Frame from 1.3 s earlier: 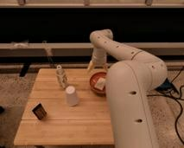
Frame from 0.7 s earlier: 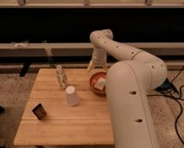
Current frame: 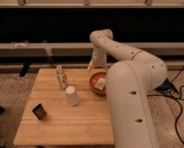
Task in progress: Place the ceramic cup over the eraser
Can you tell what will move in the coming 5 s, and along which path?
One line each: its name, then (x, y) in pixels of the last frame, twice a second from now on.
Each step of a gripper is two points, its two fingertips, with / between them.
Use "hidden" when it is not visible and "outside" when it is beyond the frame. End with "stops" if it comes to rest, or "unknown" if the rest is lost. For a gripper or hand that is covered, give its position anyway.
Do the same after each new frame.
white ceramic cup: (72, 96) (72, 96) (72, 96) (72, 96) (72, 96) (72, 96) (70, 98) (69, 99) stops
robot's right gripper: (89, 73)/(106, 72) (89, 73)/(106, 72) (88, 73)/(105, 72) (79, 80)/(97, 76) (65, 94)/(82, 85) (52, 104)/(68, 92) (54, 101)/(70, 89) (55, 97)/(72, 86) (56, 97)/(73, 86) (58, 101)/(74, 90) (64, 100)/(72, 94)

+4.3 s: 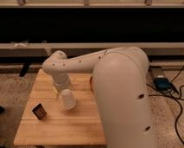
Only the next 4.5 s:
white ceramic cup: (69, 99) (69, 99) (67, 100) (60, 103) (50, 106) (40, 108) (38, 109) (40, 110) (41, 113) (43, 116)
robot's right gripper: (56, 100)/(73, 89) (61, 100)/(73, 93) (68, 97)/(70, 96) (63, 97)/(64, 96) (50, 104)/(51, 103) (36, 104)/(38, 103) (33, 111)/(38, 104) (29, 117)/(42, 98) (31, 118)/(45, 98) (29, 112)/(45, 93)

